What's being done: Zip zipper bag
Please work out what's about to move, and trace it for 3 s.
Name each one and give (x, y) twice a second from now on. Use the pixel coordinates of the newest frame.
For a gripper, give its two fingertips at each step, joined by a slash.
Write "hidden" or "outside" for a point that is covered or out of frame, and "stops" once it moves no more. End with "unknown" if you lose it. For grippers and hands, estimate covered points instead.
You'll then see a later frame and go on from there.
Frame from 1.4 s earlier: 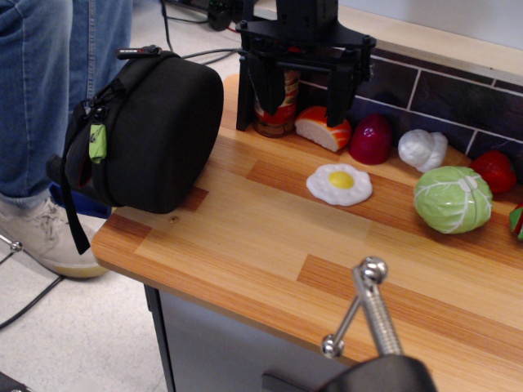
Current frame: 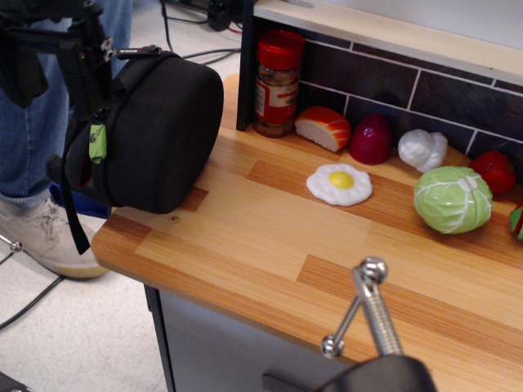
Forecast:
black zipper bag: (145, 131) (145, 131) (145, 131) (145, 131) (143, 134) (142, 137) (140, 141)
black robot gripper: (23, 106)/(90, 120) (43, 131)/(106, 145) (65, 152)/(123, 164) (85, 164)/(110, 170) (85, 182)/(99, 187) (81, 203)/(94, 209) (77, 224)/(88, 230)

